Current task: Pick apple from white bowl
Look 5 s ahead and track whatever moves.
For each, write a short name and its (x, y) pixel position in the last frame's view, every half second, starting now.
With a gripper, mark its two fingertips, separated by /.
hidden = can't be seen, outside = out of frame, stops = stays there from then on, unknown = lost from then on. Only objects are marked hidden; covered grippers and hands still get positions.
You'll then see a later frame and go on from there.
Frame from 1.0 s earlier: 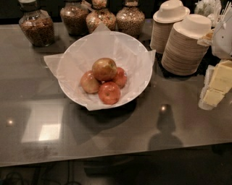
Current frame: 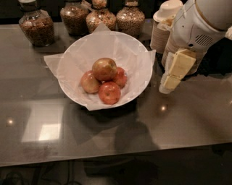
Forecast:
red-green apple: (104, 69) (104, 69) (104, 69) (104, 69) (104, 69) (104, 69) (104, 69) (105, 69) (105, 67) (105, 67) (104, 62)
bright red apple: (109, 93) (109, 93) (109, 93) (109, 93) (109, 93) (109, 93) (107, 93) (106, 93) (105, 92) (105, 92) (103, 92)
robot gripper: (163, 91)/(158, 26) (144, 87)/(135, 22) (140, 88)/(134, 24) (130, 88)/(126, 33) (119, 88)/(117, 43) (110, 89)/(109, 50) (103, 90)/(101, 54) (101, 87)/(98, 58) (98, 78)/(99, 56) (98, 78)/(99, 55) (98, 75)/(97, 50)

